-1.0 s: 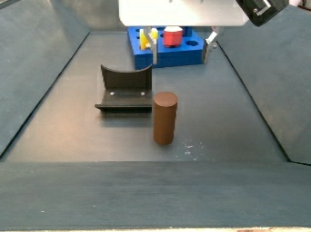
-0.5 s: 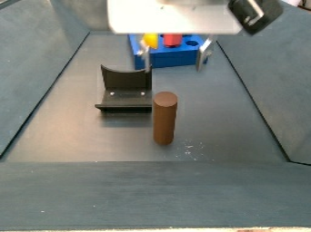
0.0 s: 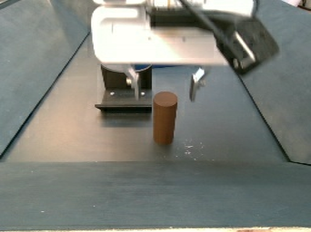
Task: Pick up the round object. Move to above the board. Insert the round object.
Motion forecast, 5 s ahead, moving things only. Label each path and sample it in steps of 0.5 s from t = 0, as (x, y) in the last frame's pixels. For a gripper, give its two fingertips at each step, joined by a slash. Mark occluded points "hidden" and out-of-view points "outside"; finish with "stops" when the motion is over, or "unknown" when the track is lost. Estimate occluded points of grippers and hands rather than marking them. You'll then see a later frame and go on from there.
brown cylinder: (165, 118) (165, 118) (166, 118) (168, 118) (170, 118) (160, 87) (151, 46) (153, 25) (156, 10) (162, 2) (167, 1)
gripper: (143, 100)/(189, 101) (145, 116)/(191, 118) (158, 115)/(178, 116) (158, 115)/(178, 115) (158, 114)/(179, 115) (147, 80)/(170, 83) (138, 34)/(163, 38) outside outside outside outside

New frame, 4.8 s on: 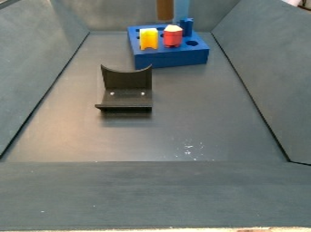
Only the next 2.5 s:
brown cylinder: (165, 1) (169, 0) (169, 2) (169, 5) (168, 12) (167, 22)
gripper: outside outside outside outside (162, 7)/(174, 7) (162, 19)/(173, 19)

